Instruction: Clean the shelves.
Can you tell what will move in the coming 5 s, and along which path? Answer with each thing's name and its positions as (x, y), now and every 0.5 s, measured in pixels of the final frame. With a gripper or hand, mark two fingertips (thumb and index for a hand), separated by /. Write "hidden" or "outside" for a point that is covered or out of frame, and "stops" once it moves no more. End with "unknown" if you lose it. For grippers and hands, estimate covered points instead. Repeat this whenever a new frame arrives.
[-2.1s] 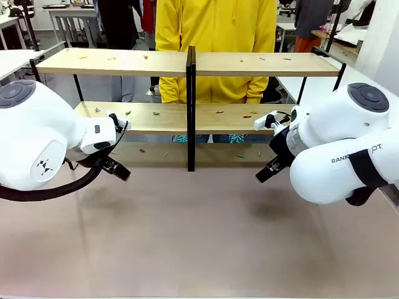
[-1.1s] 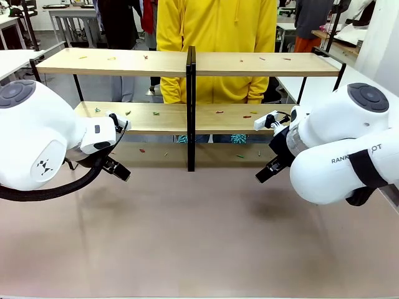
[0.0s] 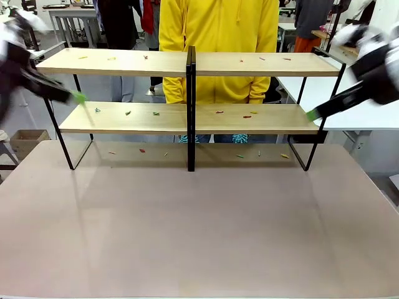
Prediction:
turquoise chenille duster: (187, 130) (195, 128) (208, 94) (220, 39) (211, 4) (192, 2) (183, 1) (171, 1) (167, 6) (166, 12) (167, 16)
hand on the left: (183, 123)/(178, 129) (190, 119)/(185, 126) (200, 84)/(197, 92) (214, 31)/(212, 40) (213, 1)/(210, 8) (196, 0)/(194, 3) (189, 3)/(195, 6) (174, 12)/(191, 11) (171, 18)/(192, 16) (172, 23)/(193, 19) (173, 26)/(194, 21)
robot's left gripper: (80, 97)/(60, 83) outside (10, 55)/outside (70, 57)/(38, 39) (95, 53)/(57, 41) (100, 61)/(63, 47) (102, 63)/(65, 50) stops
robot's right gripper: (337, 104)/(313, 113) (397, 69)/(369, 77) (380, 73)/(350, 81) (374, 77)/(345, 85) (374, 77)/(345, 85) (368, 81)/(336, 85) (378, 72)/(343, 75) (383, 65)/(348, 68) stops

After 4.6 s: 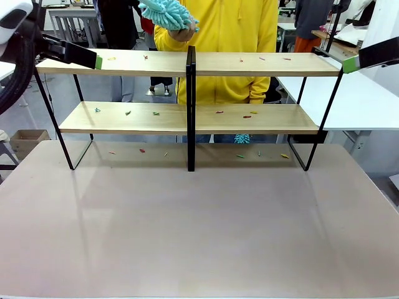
turquoise chenille duster: (166, 13) (167, 16) (168, 19) (168, 19) (167, 18) (166, 17) (166, 17) (166, 17) (167, 17) (168, 15) (126, 8)
turquoise chenille duster: (243, 130) (243, 130) (243, 130) (243, 130) (243, 130) (243, 130) (243, 130) (243, 130) (244, 130) (249, 130) (251, 132)
hand on the left: (173, 24)/(193, 19) (174, 26)/(195, 21) (175, 29)/(196, 24) (174, 28)/(195, 23) (174, 28)/(195, 22) (174, 27)/(194, 21) (174, 27)/(194, 21) (174, 27)/(194, 21) (175, 27)/(194, 18) (190, 49)/(200, 46) (199, 106)/(195, 113)
hand on the right: (247, 125)/(251, 134) (247, 125)/(251, 134) (247, 125)/(251, 134) (247, 125)/(251, 134) (247, 125)/(251, 134) (247, 125)/(251, 134) (247, 125)/(251, 134) (247, 125)/(251, 134) (249, 125)/(252, 134) (253, 125)/(256, 133) (255, 129)/(259, 137)
robot's left gripper: (101, 64)/(65, 52) (102, 64)/(66, 52) (127, 38)/(109, 48) (115, 30)/(113, 55) outside/(122, 42) outside/(145, 36) (161, 5)/(148, 42) (159, 14)/(156, 23) (161, 17)/(160, 20) (161, 18)/(159, 23) (137, 5)/(135, 10)

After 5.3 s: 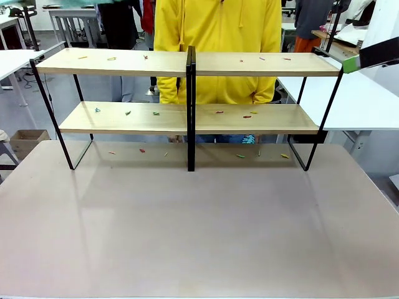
turquoise chenille duster: (65, 1) (3, 2) hidden (1, 7) (1, 6) hidden hidden hidden (165, 1) (171, 2) (210, 14)
turquoise chenille duster: (249, 136) (252, 141) hidden (234, 131) (228, 115) (214, 97) (209, 89) (231, 91) (260, 94) (281, 100) (291, 101)
hand on the left: (180, 138)/(176, 143) (177, 138)/(173, 145) (187, 135)/(184, 141) (203, 120)/(199, 127) (207, 97)/(202, 102) (210, 72)/(204, 78) (216, 59)/(210, 66) (233, 60)/(227, 67) (255, 67)/(248, 77) (270, 77)/(264, 83) (276, 78)/(270, 83)
hand on the right: (253, 135)/(257, 142) (252, 138)/(257, 144) (245, 135)/(244, 142) (244, 130)/(241, 138) (261, 130)/(267, 137) (259, 127)/(264, 134) stops
robot's left gripper: outside outside outside outside outside outside outside outside outside/(157, 1) (173, 7)/(167, 12) (213, 24)/(207, 27)

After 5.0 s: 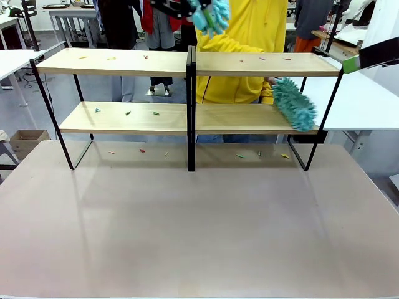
turquoise chenille duster: (210, 14) (223, 30) (236, 47) (253, 53) (281, 56) (265, 53) (234, 32) (156, 1) hidden hidden hidden
turquoise chenille duster: (291, 101) (251, 114) (211, 126) (186, 137) hidden hidden hidden (181, 42) (182, 15) (159, 32) (135, 32)
small orange scrap: (241, 60) hidden hidden hidden hidden (307, 196) stops
small purple scrap: (262, 59) (262, 59) (262, 59) hidden hidden (293, 188) stops
small red scrap: (287, 59) (287, 59) (287, 59) (287, 59) hidden (299, 205) (295, 206) stops
small red scrap: (146, 57) (146, 57) (146, 57) (146, 57) (146, 57) (146, 57) (146, 57) (146, 57) (146, 57) (143, 57) (130, 57)
hand on the left: (276, 78)/(270, 83) (240, 96)/(235, 101) (204, 114)/(199, 120) (184, 126)/(179, 131) (177, 136)/(172, 142) (178, 136)/(174, 142) (166, 92)/(160, 97) (160, 32)/(155, 39) (165, 10)/(161, 21) (156, 12)/(144, 21) (137, 11)/(123, 15)
hand on the right: (259, 125)/(263, 132) (260, 125)/(263, 133) (260, 126)/(263, 133) (249, 133)/(250, 140) (245, 138)/(248, 144) (246, 137)/(249, 143) (246, 136)/(247, 142) (244, 135)/(244, 141) (242, 135)/(241, 141) stops
robot's left gripper: (213, 24)/(207, 27) (234, 44)/(229, 46) (246, 65)/(241, 67) (257, 66)/(252, 67) (271, 74)/(266, 76) (233, 60)/(229, 62) (214, 43)/(210, 46) outside outside outside outside

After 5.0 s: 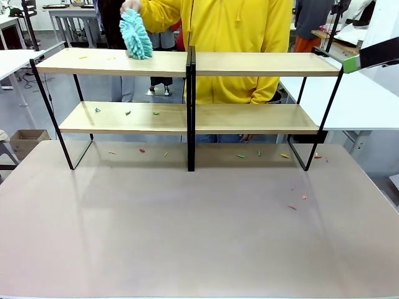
turquoise chenille duster: hidden hidden hidden hidden hidden hidden hidden (47, 79) (64, 140) (90, 147) (55, 137)
turquoise chenille duster: (135, 32) (104, 29) (73, 30) (83, 32) (142, 24) (176, 113) hidden hidden (183, 117) (174, 94) (174, 127)
small red scrap: (130, 57) (101, 57) (81, 62) hidden (38, 206) stops
small yellow scrap: (112, 59) (102, 59) (91, 64) (91, 100) (111, 163) (115, 176) stops
small yellow scrap: (83, 57) (83, 57) (72, 59) (61, 102) (48, 187) (45, 204) stops
hand on the left: (137, 11)/(123, 15) (100, 3)/(89, 6) (54, 6)/(44, 14) (59, 12)/(48, 21) (110, 27)/(102, 36) (158, 107)/(152, 114) (170, 136)/(166, 142) (175, 125)/(170, 131) (175, 93)/(169, 98) (171, 71)/(163, 76) (173, 97)/(167, 101)
hand on the right: (241, 135)/(241, 141) (240, 135)/(240, 141) (240, 135)/(240, 141) (240, 135)/(240, 142) (239, 136)/(240, 142) (241, 137)/(243, 143) (243, 138)/(246, 144) (244, 136)/(246, 142) (242, 132)/(242, 138) (249, 128)/(249, 135) (251, 127)/(252, 134)
robot's left gripper: outside outside outside outside outside outside outside outside outside (61, 163)/(57, 165) outside

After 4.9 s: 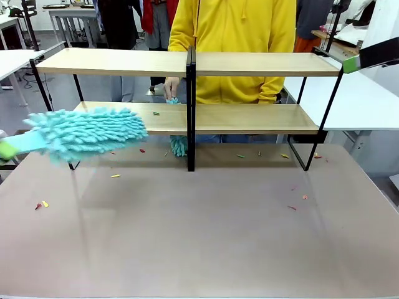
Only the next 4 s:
turquoise chenille duster: (62, 138) (24, 130) (53, 135) (99, 127) (133, 110) (147, 118) (147, 116) (92, 120) (74, 119)
turquoise chenille duster: (178, 126) (159, 130) (128, 128) (103, 129) (94, 129) (128, 121) (158, 121) (173, 126) (178, 130)
small green scrap: (156, 113) (156, 113) (156, 113) hidden hidden hidden hidden hidden (67, 171)
thin yellow scrap: (166, 154) hidden hidden hidden hidden (64, 157) stops
hand on the left: (175, 97)/(168, 100) (169, 101)/(162, 105) (145, 100)/(139, 103) (130, 99)/(122, 102) (130, 97)/(122, 101) (150, 95)/(143, 100) (173, 101)/(166, 105) (178, 115)/(172, 120) (175, 123)/(170, 129)
robot's left gripper: (16, 155)/(13, 159) outside outside (72, 140)/(69, 144) (122, 130)/(118, 132) (139, 139)/(136, 141) (138, 140)/(134, 142) (100, 145)/(96, 147) (80, 125)/(76, 129)

